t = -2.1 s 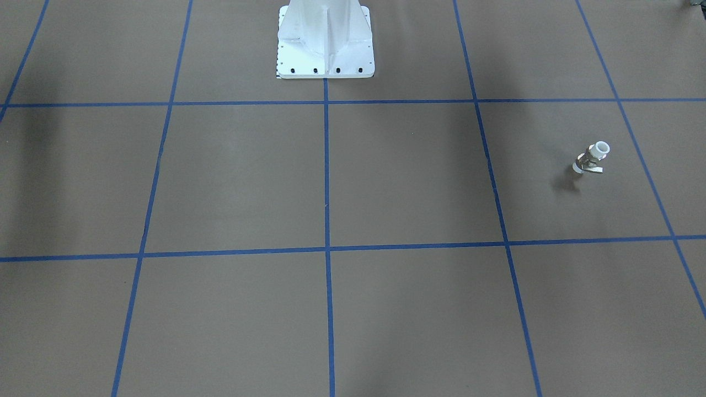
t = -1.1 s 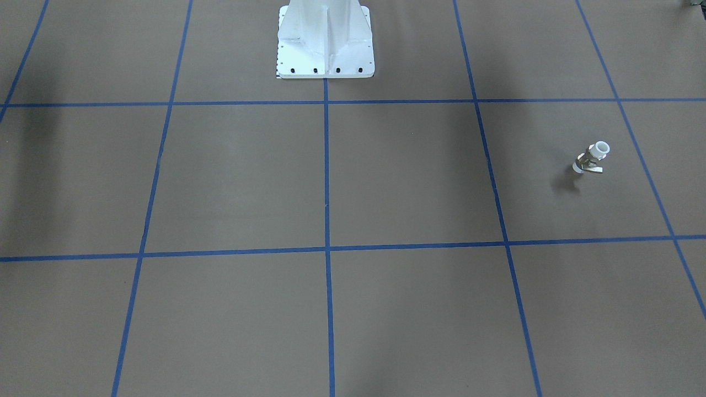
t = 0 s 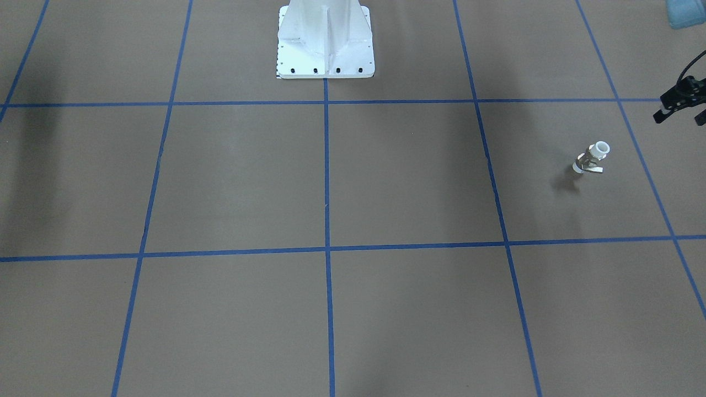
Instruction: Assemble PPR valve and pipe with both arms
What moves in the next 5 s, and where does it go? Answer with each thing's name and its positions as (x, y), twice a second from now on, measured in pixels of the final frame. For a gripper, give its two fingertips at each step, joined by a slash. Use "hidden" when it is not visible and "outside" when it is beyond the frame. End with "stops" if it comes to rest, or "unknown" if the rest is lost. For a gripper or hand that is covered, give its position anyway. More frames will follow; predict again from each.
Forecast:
white PPR valve with brass body: (591, 158) (591, 158) (591, 158) (591, 158) (591, 158) (590, 158) (589, 158) (573, 159) (545, 160) (512, 164) (406, 187)
robot's left gripper: (695, 123)/(656, 121) (645, 137)/(608, 137) (629, 141)/(592, 141) (617, 143)/(581, 143) (613, 145)/(580, 145) (610, 150)/(579, 150) (602, 152)/(584, 152) (598, 151)/(582, 151) (592, 148)/(577, 149) (519, 152)/(503, 153) (393, 168)/(376, 170)

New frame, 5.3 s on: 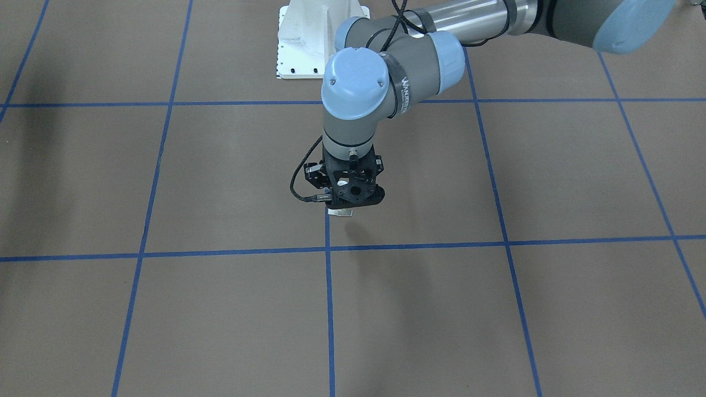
white PPR valve with brass body: (341, 201) (329, 197) (324, 196) (324, 199) stops
robot's left gripper: (352, 187)/(335, 189) (335, 187)/(319, 189) (332, 185)/(315, 187) (332, 191)/(316, 193) (333, 192)/(317, 194) (334, 192)/(318, 194) (339, 190)/(312, 193) (360, 178)/(327, 181) (389, 168)/(356, 170) stops

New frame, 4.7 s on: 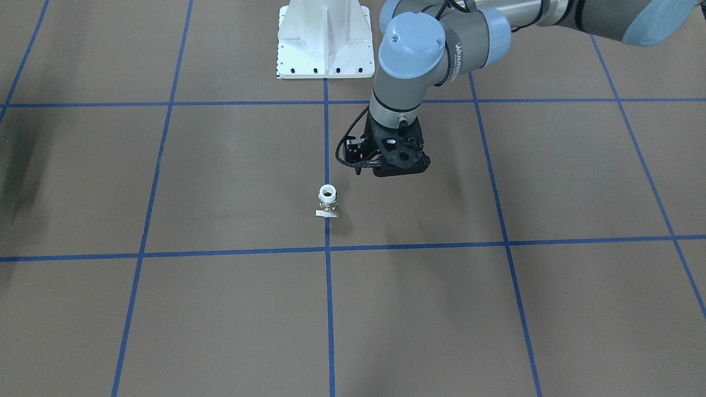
robot's left gripper: (392, 168)/(359, 171) (392, 168)/(359, 171) (392, 168)/(359, 171) (392, 168)/(359, 171) (392, 168)/(359, 171) (392, 168)/(359, 171) (392, 168)/(359, 171) (392, 168)/(359, 171) (392, 168)/(359, 171) (394, 166)/(360, 169) (436, 159)/(400, 158)
robot's right gripper: outside outside outside outside outside outside outside outside outside outside (3, 248)/outside

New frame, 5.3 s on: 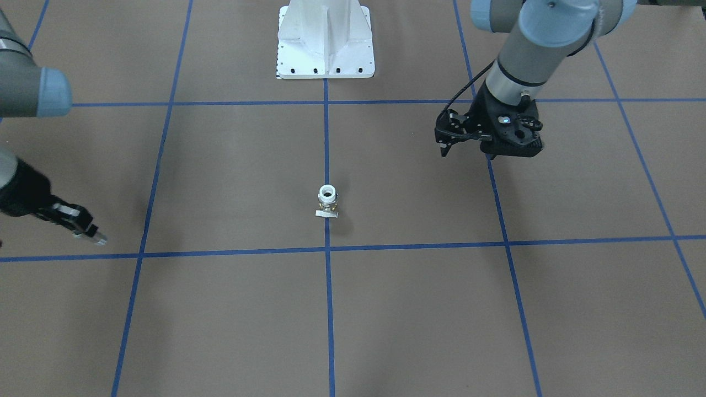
small chrome pipe fitting: (92, 235) (207, 195) (289, 170) (302, 173) (315, 175) (324, 178) (325, 182) stops
robot's left gripper: (487, 157)/(444, 153) (574, 146)/(532, 142) (630, 141)/(587, 137) (639, 141)/(596, 136) stops
robot's right gripper: (92, 232)/(79, 228) (235, 187)/(223, 184) (307, 159)/(294, 156) (332, 166)/(319, 162) (330, 173)/(318, 170) (334, 176)/(321, 172) (332, 180)/(319, 176) stops

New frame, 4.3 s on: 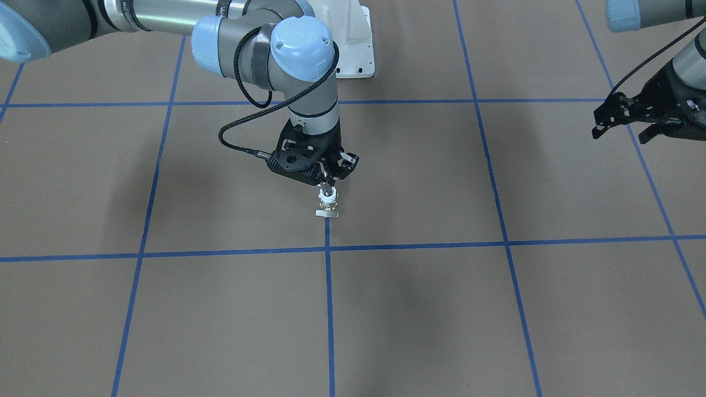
robot's left gripper: (639, 140)/(595, 135) (639, 140)/(595, 135) (639, 140)/(595, 135) (639, 139)/(595, 134) (638, 138)/(594, 133) (638, 138)/(594, 132) (639, 137)/(594, 131) (639, 135)/(594, 129) (641, 135)/(596, 129) (680, 142)/(632, 135) outside
robot's right gripper: (332, 183)/(320, 179) (333, 182)/(320, 178) (332, 184)/(319, 179) (330, 186)/(318, 182) (334, 191)/(322, 187) (336, 192)/(322, 188) (348, 192)/(310, 180) (349, 190)/(309, 178) (299, 182)/(259, 171) (164, 183)/(121, 178) (21, 172)/outside

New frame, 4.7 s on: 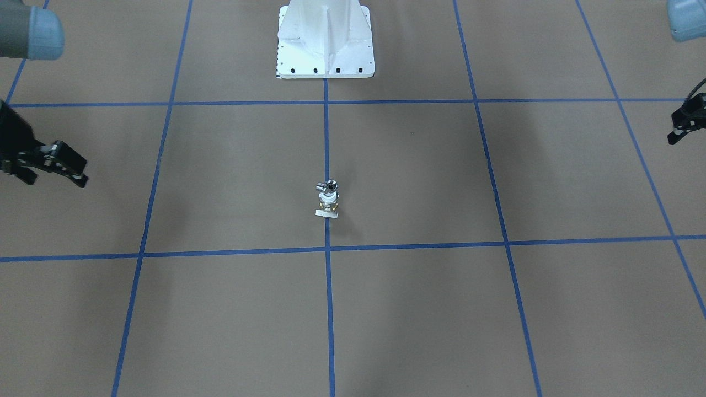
robot's left gripper: outside/(671, 141) outside outside outside outside outside outside outside outside outside outside
robot's right gripper: (88, 183)/(41, 180) outside outside outside outside outside outside outside stops

